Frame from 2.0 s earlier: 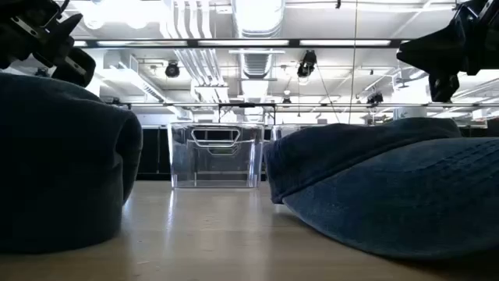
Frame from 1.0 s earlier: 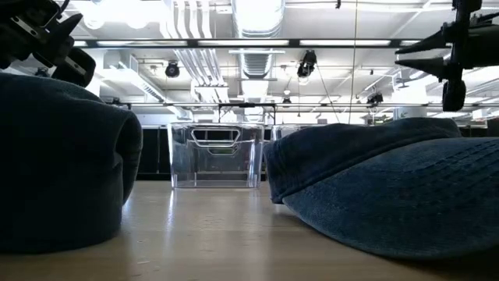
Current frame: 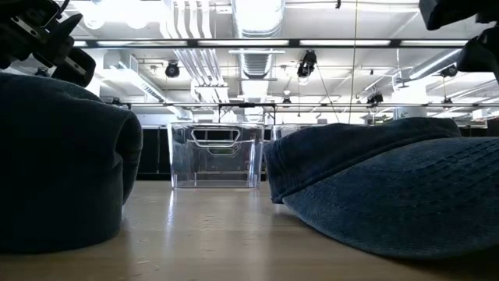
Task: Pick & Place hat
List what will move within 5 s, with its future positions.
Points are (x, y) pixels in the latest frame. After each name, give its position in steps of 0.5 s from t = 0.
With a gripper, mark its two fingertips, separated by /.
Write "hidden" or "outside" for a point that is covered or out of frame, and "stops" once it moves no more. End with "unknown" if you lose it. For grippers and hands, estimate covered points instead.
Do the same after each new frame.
dark grey baseball cap: hidden hidden hidden (472, 148) (472, 117) (430, 84) (376, 41) (356, 45) (341, 41) (282, 0) (284, 1)
robot's left gripper: (76, 28)/(53, 6) (76, 28)/(53, 6) (76, 28)/(53, 6) (76, 29)/(53, 7) (76, 31)/(53, 9) (76, 31)/(53, 10) (76, 31)/(53, 10) (117, 18)/(111, 2) (123, 25)/(118, 8) (176, 42)/(178, 27) (250, 28)/(254, 15)
robot's right gripper: outside outside outside (450, 178)/(450, 151) (444, 160)/(444, 160) (438, 76)/(438, 76) outside (414, 11)/(414, 11) (403, 10)/(403, 10) outside outside

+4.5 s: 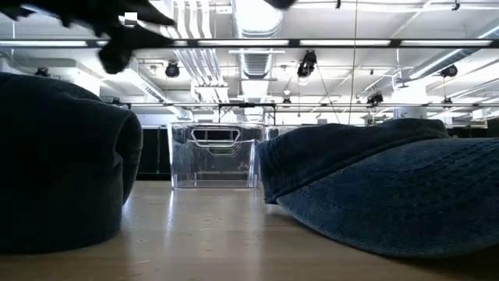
dark grey baseball cap: (282, 0) (284, 1) (285, 2) (290, 12) (300, 35) (293, 25) (297, 18) (326, 24) (398, 59) (456, 98) (485, 131)
robot's left gripper: (176, 42)/(178, 27) (250, 28)/(254, 15) outside (310, 23)/(315, 7) (325, 62)/(333, 51) (296, 53)/(303, 45) (278, 14)/(284, 3) (242, 19)/(247, 8) (231, 34)/(236, 25) (227, 46)/(232, 38) (228, 46)/(233, 38)
robot's right gripper: outside outside outside outside (324, 3)/(324, 4) outside outside outside (410, 51)/(410, 51) (460, 92)/(460, 92) outside

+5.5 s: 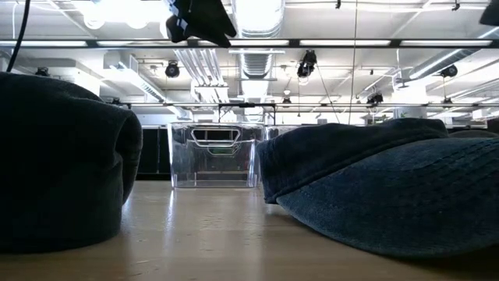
robot's left gripper: (228, 44)/(234, 35) (246, 33)/(253, 21) (257, 30)/(265, 14) (254, 32)/(262, 18) (253, 29)/(260, 16) (255, 27)/(259, 15) (254, 29)/(259, 16) (257, 26)/(264, 11) (261, 21)/(268, 6) (258, 25)/(266, 10) (265, 15)/outside
robot's right gripper: outside outside outside outside/(461, 15) outside/(459, 8) outside/(460, 7) outside/(460, 7) outside/(460, 7) outside/(459, 7) outside/(461, 0) outside

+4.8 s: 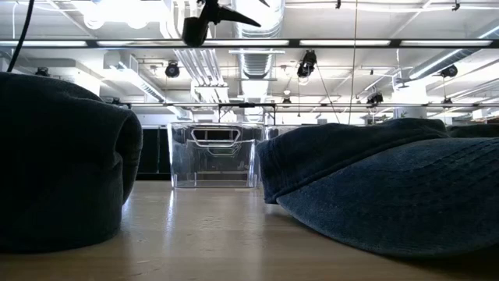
dark grey baseball cap: (479, 152) (479, 152) (479, 152) (479, 152) (479, 152) (479, 152) (479, 152) (479, 152) (481, 149) (474, 136) (450, 111)
robot's left gripper: (260, 22)/(268, 7) (262, 27)/(269, 9) (250, 40)/(256, 19) (242, 56)/(247, 37) (243, 58)/(248, 40) (247, 53)/(252, 35) (248, 55)/(254, 37) stops
robot's right gripper: outside outside outside outside outside outside outside outside (497, 173)/(496, 169) (477, 135)/(477, 133) (442, 87)/(442, 86)

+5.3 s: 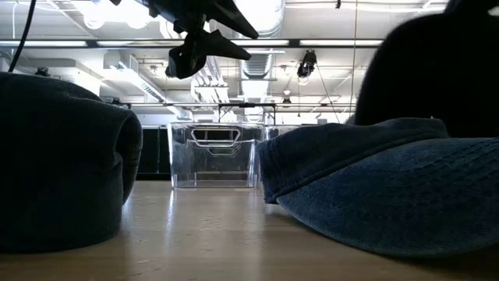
dark grey baseball cap: (433, 90) (364, 57) (341, 56) (327, 85) (314, 117) (309, 136) (307, 142) (306, 147) (303, 151) stops
robot's left gripper: (249, 55)/(256, 38) (249, 55)/(255, 38) (249, 57)/(256, 41) (249, 58)/(256, 41) (249, 59)/(256, 43) (249, 59)/(256, 43) (249, 59)/(256, 43) (248, 59)/(256, 44) (248, 60)/(256, 44) (226, 80)/(234, 67) (113, 76)/(100, 51)
robot's right gripper: (436, 48)/(435, 48) outside (344, 10)/(344, 9) (313, 55)/(312, 54) (308, 92)/(307, 91) (301, 113)/(301, 112) (297, 125)/(294, 121) (303, 120)/(294, 110) (319, 129)/(308, 118) (339, 88)/(328, 83) (403, 42)/(392, 65)

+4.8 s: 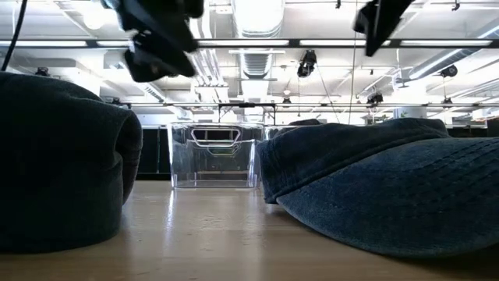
blue denim cap: (391, 186) (391, 186) (391, 186) (391, 186) (391, 186) (389, 182) (385, 185) (394, 158) (407, 124) (422, 80) (447, 173)
robot's left gripper: (190, 72)/(191, 52) outside outside outside (160, 27)/(143, 19) (262, 102)/(261, 104) (290, 144)/(288, 148) (284, 180)/(279, 184) (330, 113)/(331, 109) (271, 91)/(271, 92) (256, 140)/(257, 133)
robot's right gripper: (378, 52)/(369, 68) (433, 42)/(421, 73) outside outside outside outside outside (472, 172)/outside (404, 68)/(409, 77) (479, 15)/(479, 15) outside

